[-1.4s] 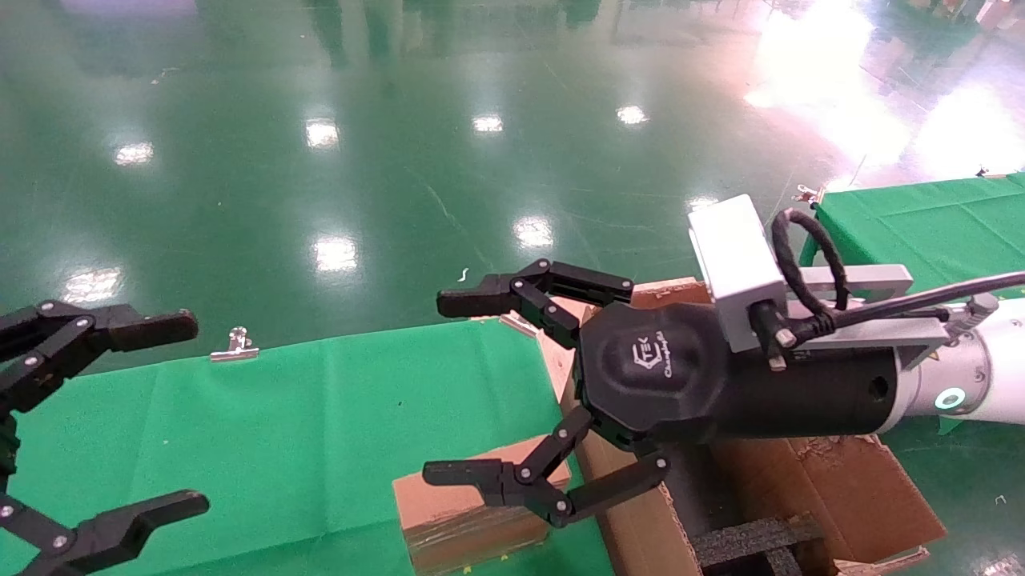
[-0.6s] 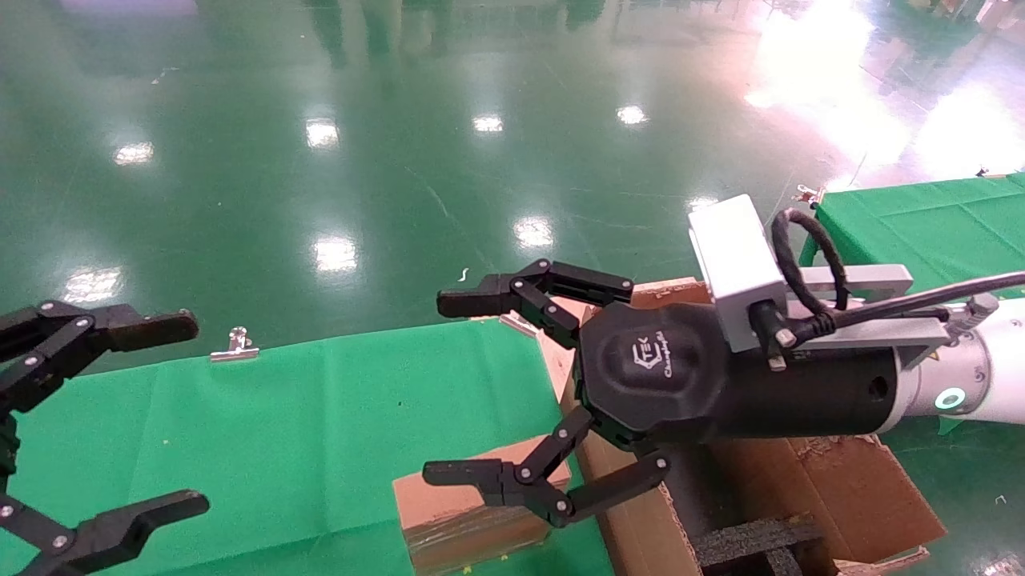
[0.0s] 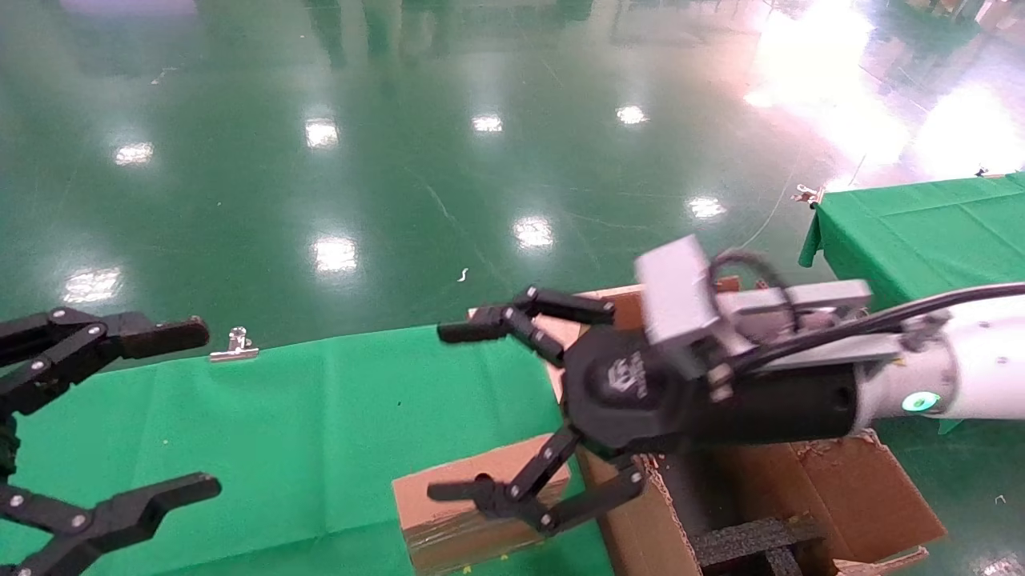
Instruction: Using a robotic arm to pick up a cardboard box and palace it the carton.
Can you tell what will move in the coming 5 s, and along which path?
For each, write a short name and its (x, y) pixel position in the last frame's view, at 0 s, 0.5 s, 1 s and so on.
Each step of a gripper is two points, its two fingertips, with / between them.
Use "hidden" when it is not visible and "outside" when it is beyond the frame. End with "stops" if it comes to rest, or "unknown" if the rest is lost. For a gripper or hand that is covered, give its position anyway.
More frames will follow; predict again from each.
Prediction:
small brown cardboard box: (479, 506) (479, 506) (479, 506) (479, 506) (479, 507) (479, 510) (476, 491) (483, 338) (578, 318) (687, 321) (796, 324)
robot's left gripper: (72, 525)/(70, 368) (96, 488)/(92, 388) (109, 449)/(107, 417) (110, 438)/(109, 426) (107, 457)/(105, 410) (90, 499)/(86, 381) (68, 530)/(66, 366) (62, 537)/(61, 363) stops
robot's right gripper: (440, 492)/(443, 367) (470, 541)/(458, 444) (500, 527)/(475, 447) (511, 521)/(482, 447) (507, 520)/(480, 451) (499, 511)/(480, 465) (491, 486)/(483, 464) (497, 354)/(492, 338) (527, 266)/(523, 249) (653, 261)/(650, 245) (801, 305)/(800, 290)

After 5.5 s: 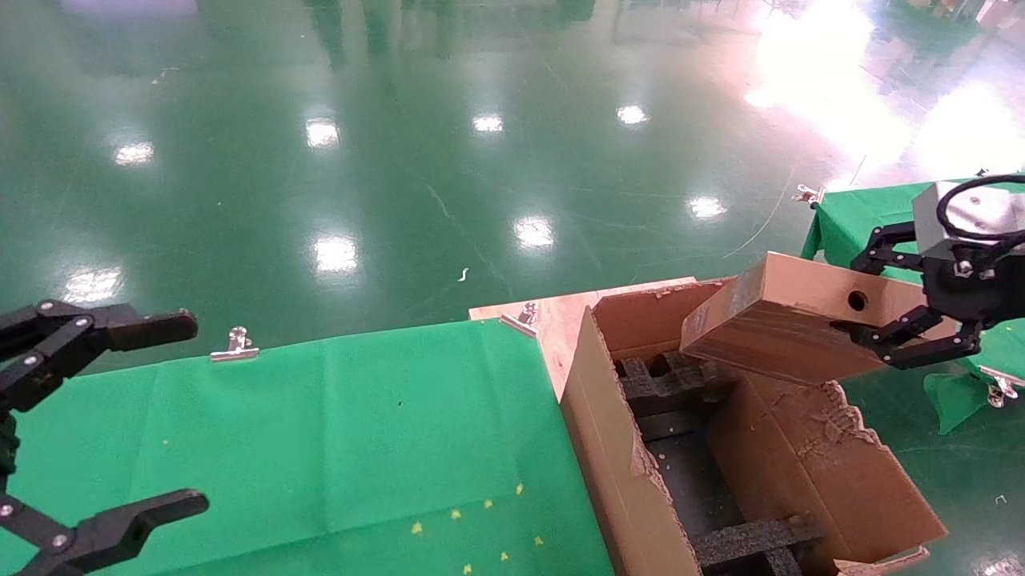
small brown cardboard box: (814, 322) (822, 342) (865, 374) (847, 388) (828, 401) (809, 413) (788, 421) (774, 430) (766, 440) (760, 446) (758, 448)
robot's right gripper: (835, 323)/(835, 309) (842, 335)/(847, 325) (872, 347)/(881, 343) (865, 360)/(873, 356) (841, 381)/(850, 378) (815, 390)/(824, 388) (794, 398)/(802, 395) (771, 407)/(779, 404) (760, 426)/(767, 423) (752, 438)/(759, 435) (749, 442)/(756, 438)

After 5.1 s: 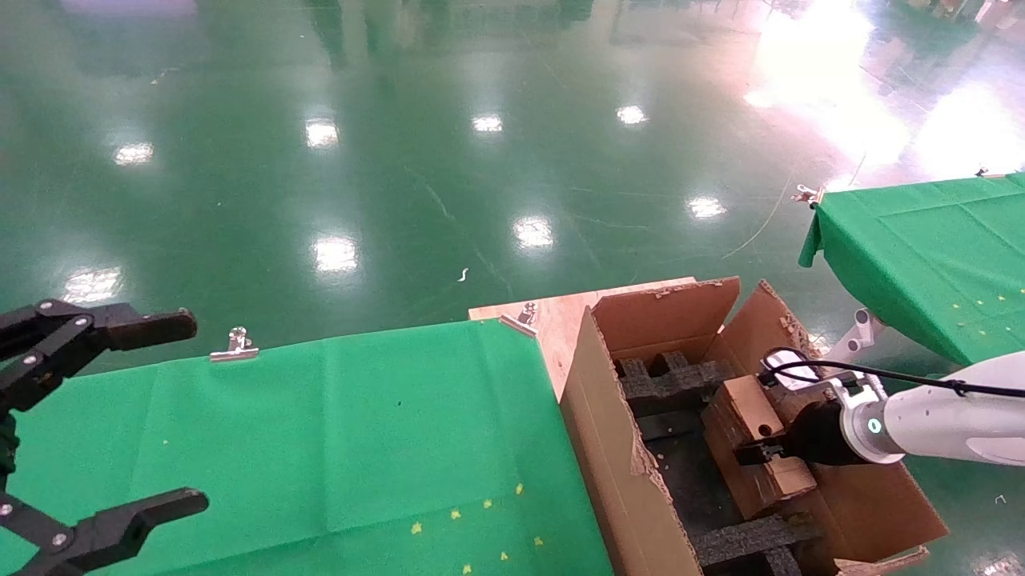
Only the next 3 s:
small brown cardboard box: (758, 448) (759, 446) (740, 459) stops
robot's right gripper: (749, 441)/(757, 437) (745, 429)/(766, 419) (730, 370)/(768, 353) (669, 291)/(710, 263) (643, 275)/(681, 243) (585, 293)/(618, 251) (509, 330)/(536, 267)

